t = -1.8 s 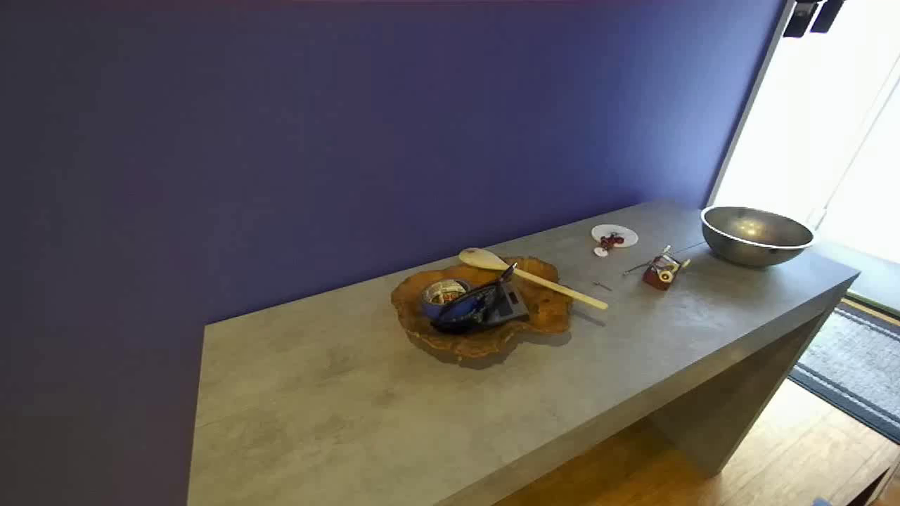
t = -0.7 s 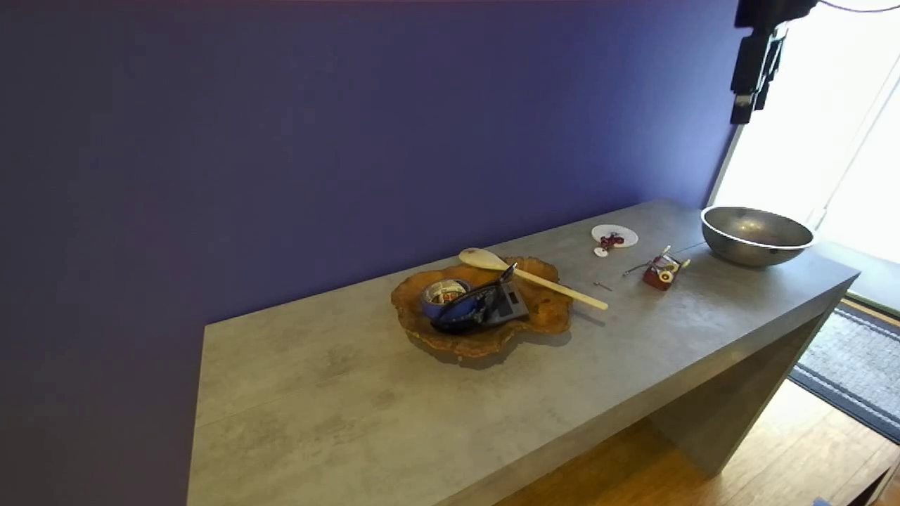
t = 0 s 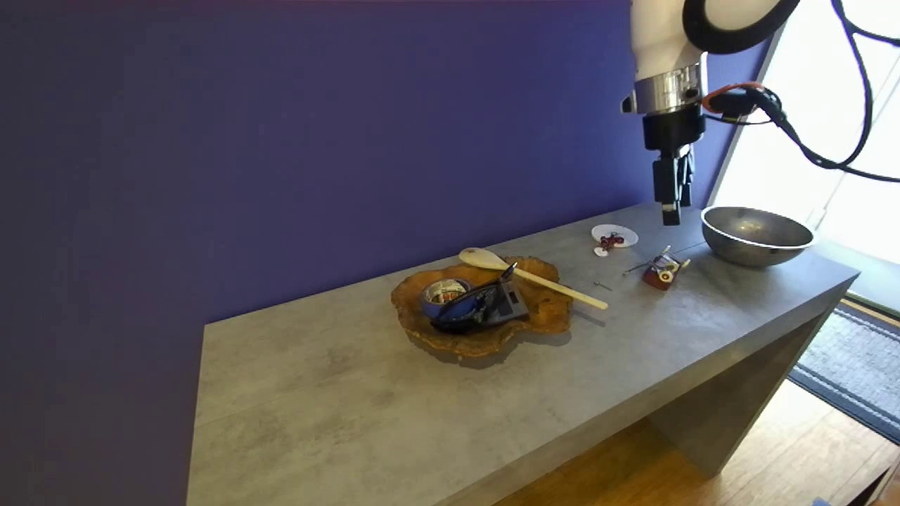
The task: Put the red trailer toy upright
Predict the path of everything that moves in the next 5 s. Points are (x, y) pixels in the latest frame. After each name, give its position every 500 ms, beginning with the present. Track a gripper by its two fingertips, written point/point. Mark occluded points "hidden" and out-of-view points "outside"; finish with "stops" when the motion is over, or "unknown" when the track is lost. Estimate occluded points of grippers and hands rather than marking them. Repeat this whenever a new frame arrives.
red toy wagon: (661, 271) (661, 271) (661, 271) (661, 271) (661, 271) (661, 271) (661, 271) (661, 271) (663, 271) (670, 270) (679, 264)
gripper: (684, 206)/(673, 223) (656, 228)/(647, 247) (671, 227)/(665, 249) (653, 230)/(649, 253) (636, 242)/(633, 265) (627, 250)/(624, 272) (628, 249)/(625, 272) (630, 251)/(630, 274) (636, 248)/(638, 272) (646, 258)/(647, 271) (663, 257)/(663, 258)

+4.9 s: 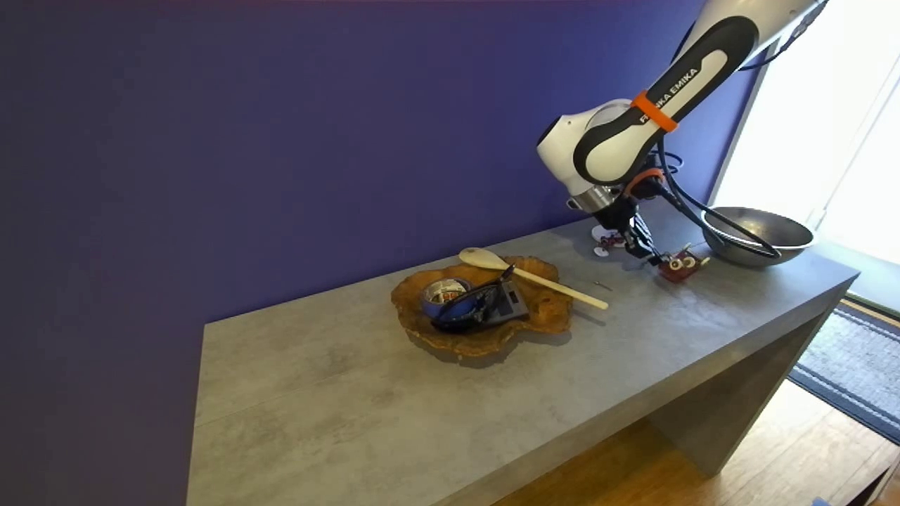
red toy wagon: (679, 266) (678, 259) (676, 253) (675, 254) (673, 256) (664, 256) (648, 260) (647, 267) (644, 270) (635, 265) (629, 268)
gripper: (658, 259)/(658, 263) (668, 247)/(669, 248) (656, 243)/(657, 244) (654, 243)/(654, 244) (660, 242)/(660, 243) (660, 242)/(660, 243) (635, 228)/(635, 229) (648, 229)/(648, 230) (649, 238)/(650, 239) stops

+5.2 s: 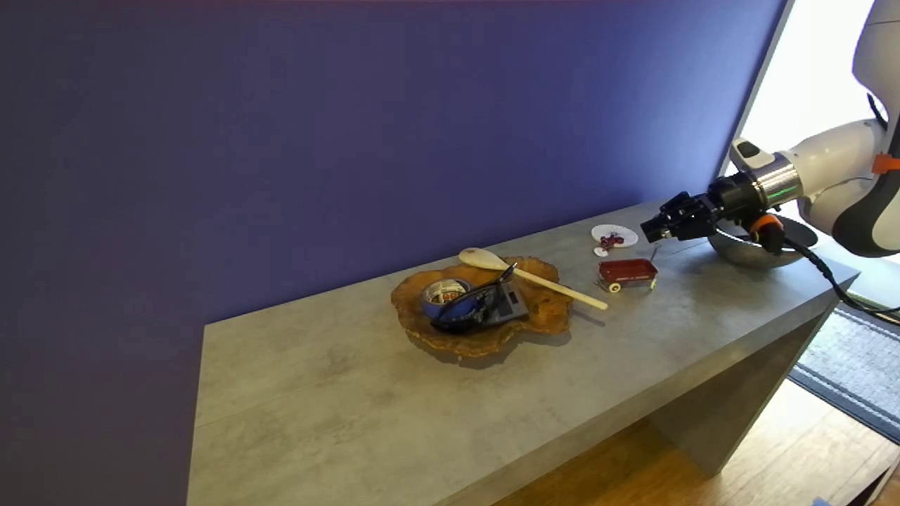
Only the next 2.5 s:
gripper: (644, 232)/(649, 240) (649, 217)/(661, 236) (664, 205)/(680, 225) (673, 197)/(685, 216) (685, 214)/(696, 233) (695, 224)/(705, 243)

